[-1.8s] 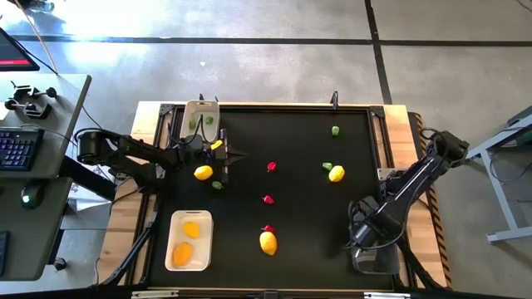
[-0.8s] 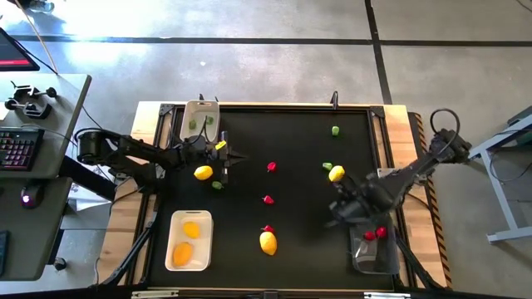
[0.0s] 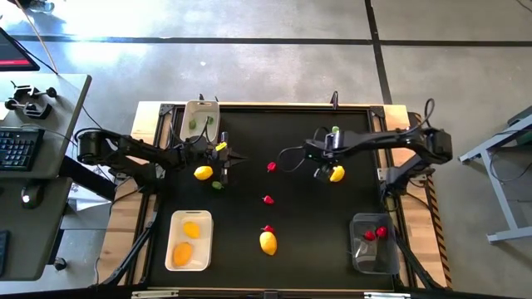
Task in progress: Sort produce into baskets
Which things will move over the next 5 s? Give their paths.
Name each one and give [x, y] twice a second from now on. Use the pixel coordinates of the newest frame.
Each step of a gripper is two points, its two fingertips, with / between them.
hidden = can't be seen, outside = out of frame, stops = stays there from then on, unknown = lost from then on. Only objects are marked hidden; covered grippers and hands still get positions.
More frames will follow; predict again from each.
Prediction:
small green pepper: hidden hidden hidden hidden [281, 144] [274, 136] [273, 134] [270, 137] [267, 140] stops
left gripper: [249, 159]/[249, 158] [249, 159]/[249, 158] [248, 162]/[248, 160] [250, 159]/[250, 158] [252, 157]/[252, 155] [252, 152]/[252, 150] [254, 148]/[254, 146] [256, 151]/[257, 147] [258, 155]/[259, 147] stops
right gripper: [322, 172]/[320, 155] [327, 173]/[324, 158] [327, 169]/[326, 162] [304, 158]/[303, 151] [280, 147]/[281, 140] [274, 140]/[274, 133] [272, 137]/[273, 130] [269, 140]/[270, 134] [266, 143]/[267, 137] stops

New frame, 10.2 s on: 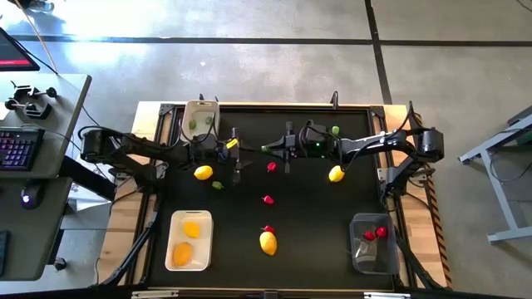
small green pepper: [265, 149] [264, 149] [264, 149] [263, 153] [262, 154] [258, 154] [257, 154] [256, 152] [249, 145] hidden hidden
left gripper: [260, 161]/[262, 150] [260, 159]/[261, 151] [259, 157]/[259, 148] [252, 157]/[253, 145] [257, 161]/[258, 149] [258, 160]/[258, 152] [259, 158]/[259, 151] [258, 156]/[258, 149] [251, 149]/[250, 142] [214, 124]/[209, 119] [213, 119]/[207, 114]
right gripper: [264, 152]/[265, 145] [263, 153]/[264, 146] [263, 152]/[264, 146] [263, 156]/[263, 150] [261, 157]/[261, 150] [257, 158]/[257, 151] [256, 159]/[256, 150] [258, 163]/[257, 148] [259, 154]/[263, 139] [266, 142]/[267, 138] [266, 141]/[267, 139]

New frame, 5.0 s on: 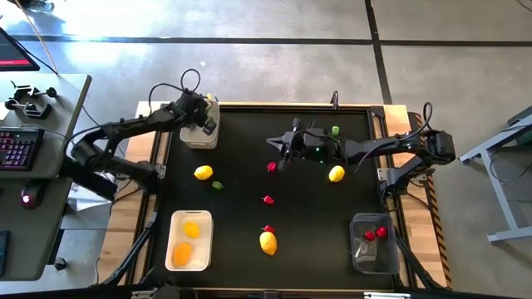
left gripper: [213, 119]/[207, 114] [217, 123]/[213, 118] [222, 127]/[220, 122] [226, 131]/[226, 126] [227, 142]/[227, 137] [229, 153]/[229, 148] [230, 162]/[230, 158] [230, 168]/[230, 166] stops
right gripper: [266, 141]/[267, 139] [267, 145]/[268, 142] [268, 148]/[268, 146] [269, 152]/[269, 149] [269, 161]/[270, 157] [269, 171]/[271, 164] [269, 176]/[272, 165] [270, 175]/[274, 162] stops

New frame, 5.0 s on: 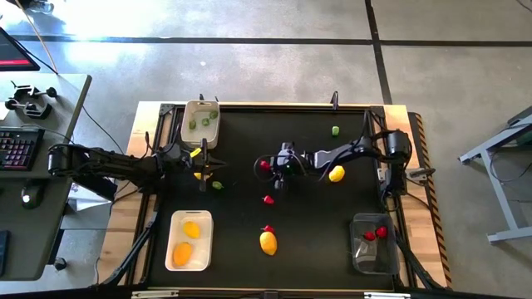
small red pepper: [264, 165] [264, 165] [264, 166] [264, 166] hidden hidden hidden hidden [361, 233] stops
left gripper: [229, 165]/[229, 164] [229, 166]/[229, 164] [229, 166]/[229, 164] [229, 166]/[229, 164] [229, 166]/[229, 164] [229, 166]/[229, 164] [229, 166]/[229, 164] [229, 165]/[229, 163] [229, 164]/[229, 162] [234, 164]/[234, 161] [214, 174]/[219, 164]
right gripper: [269, 172]/[271, 159] [263, 172]/[267, 159] [263, 170]/[266, 161] [264, 170]/[267, 163] [267, 172]/[270, 165] [308, 203]/[307, 197] [353, 226]/[348, 220] [365, 231]/[356, 225] [369, 234]/[356, 225] [317, 191]/[316, 176] [296, 167]/[296, 161]

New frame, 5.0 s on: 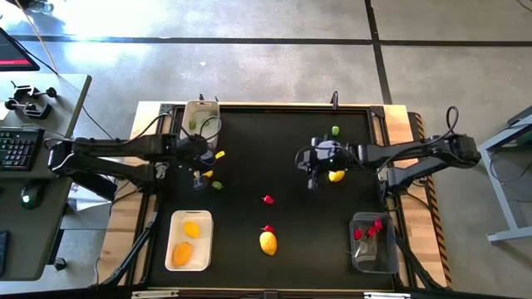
yellow lemon: [204, 173] [204, 173] [204, 173] [204, 173] [203, 180] [200, 214] hidden hidden [198, 244] stops
left gripper: [214, 174]/[219, 164] [206, 178]/[214, 163] [202, 180]/[209, 163] [202, 180]/[207, 166] [201, 186]/[206, 174] [196, 219]/[204, 209] [191, 237]/[200, 228] [191, 244]/[201, 235] [189, 247]/[205, 236] [194, 238]/[211, 224] [202, 223]/[217, 209]
right gripper: [296, 167]/[296, 161] [293, 163]/[293, 159] [292, 161]/[292, 159] [292, 161]/[292, 159] [292, 161]/[292, 159] [292, 161]/[292, 159] [291, 161]/[291, 159] [290, 165]/[290, 162] [289, 166]/[289, 163] [287, 165]/[287, 163] [284, 164]/[284, 162]

